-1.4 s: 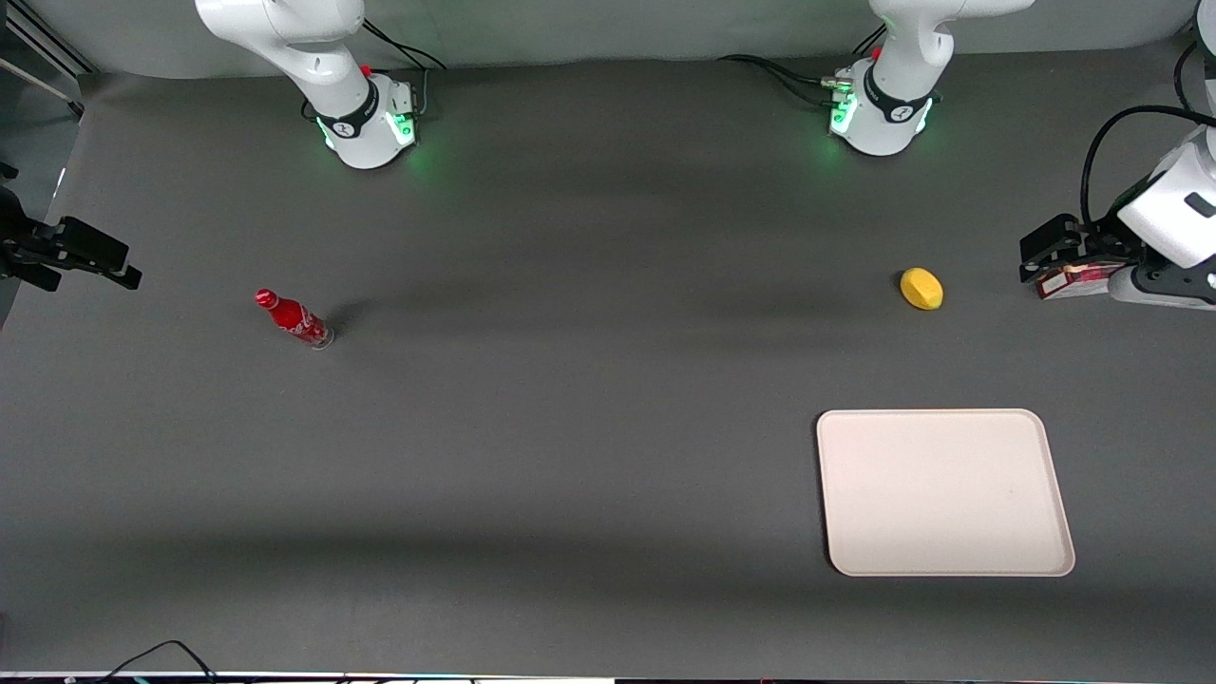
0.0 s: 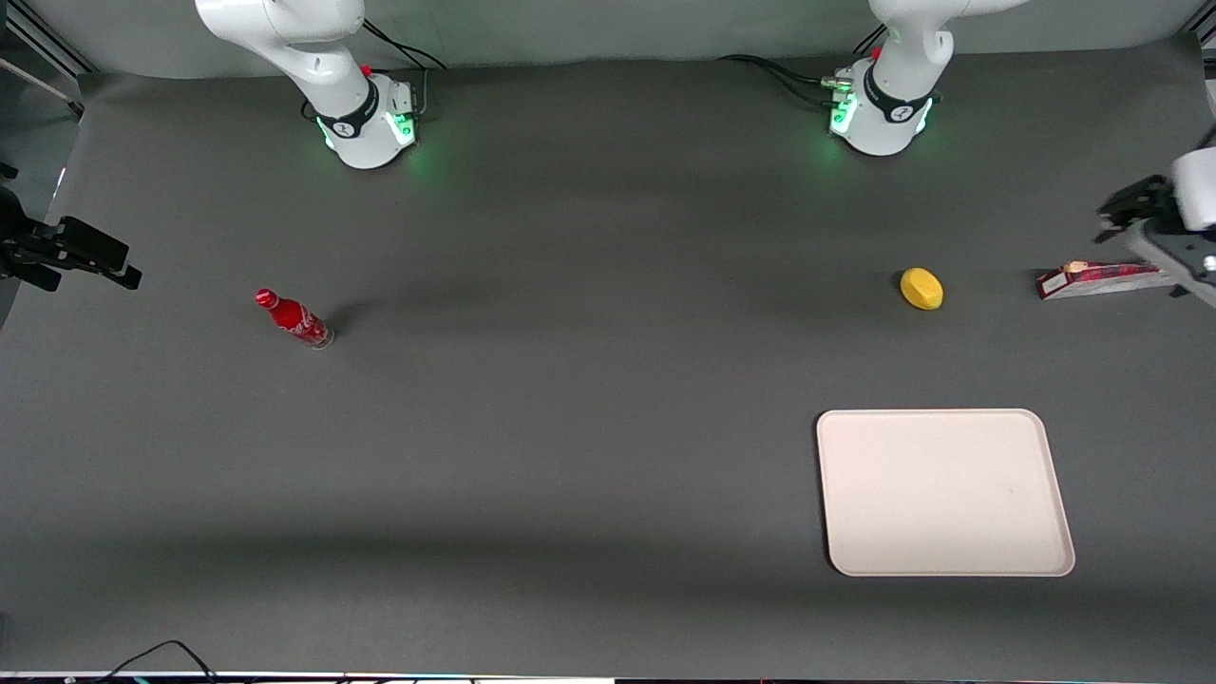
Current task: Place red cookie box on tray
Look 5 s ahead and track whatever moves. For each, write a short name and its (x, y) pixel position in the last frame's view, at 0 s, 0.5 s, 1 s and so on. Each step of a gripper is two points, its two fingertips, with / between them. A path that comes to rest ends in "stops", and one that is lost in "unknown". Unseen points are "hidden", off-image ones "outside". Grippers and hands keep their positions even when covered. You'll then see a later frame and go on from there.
red cookie box: (1125, 276) (1125, 276) (1125, 276) (1125, 276) (1125, 276) (1125, 276) (1125, 276) (1124, 275) (1136, 274) (1186, 275) (1212, 279)
gripper: (1098, 240)/(1167, 288) (1193, 240)/outside (1197, 248)/outside (1182, 246)/(1206, 297) (1141, 233)/(1161, 280) (1123, 235)/(1142, 281) (1118, 246)/(1138, 291) (1112, 258)/(1123, 288) (1126, 278)/(1127, 281) outside outside

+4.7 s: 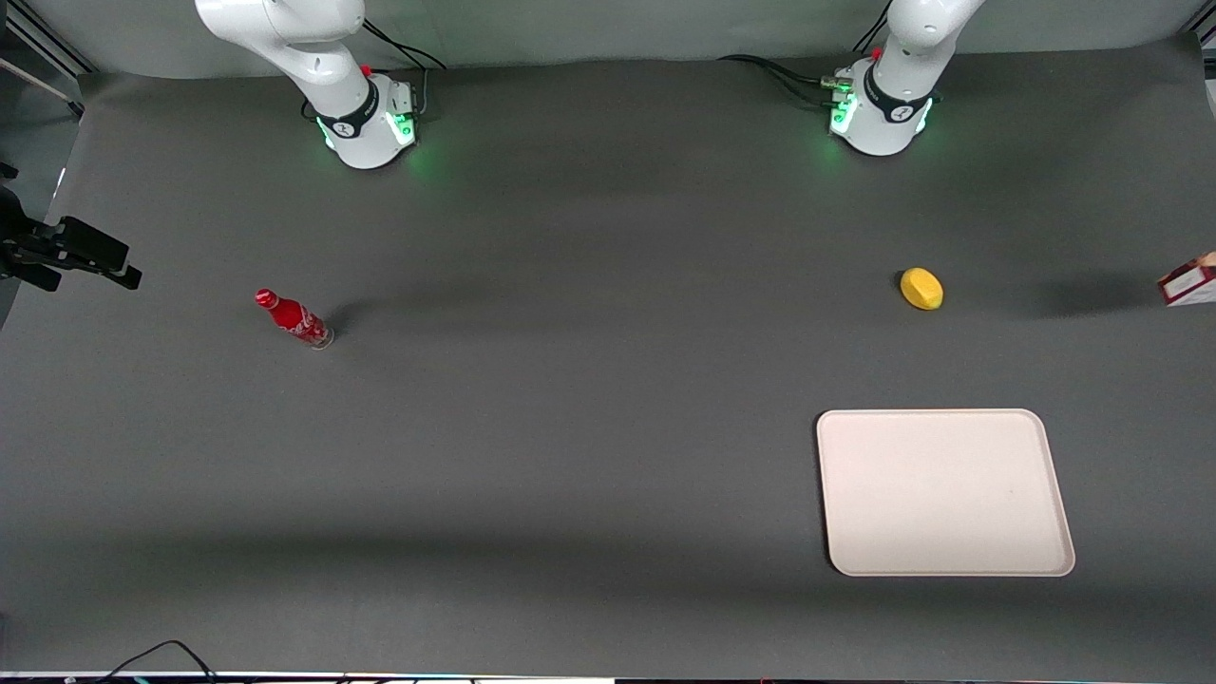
red cookie box: (1208, 276) (1205, 288) (1158, 324) (1058, 357) (1044, 406) (1034, 454) (1042, 467) (1050, 481) stops
gripper: outside outside (1162, 319)/(1166, 322) (1053, 355)/(1057, 356) (1037, 405)/(1040, 405) (1028, 452)/(1031, 453) (1038, 476)/(1041, 476) (1038, 478)/(1078, 481) (1036, 365)/(1109, 371) (1010, 272)/(1085, 275) (1045, 235)/(1124, 239)

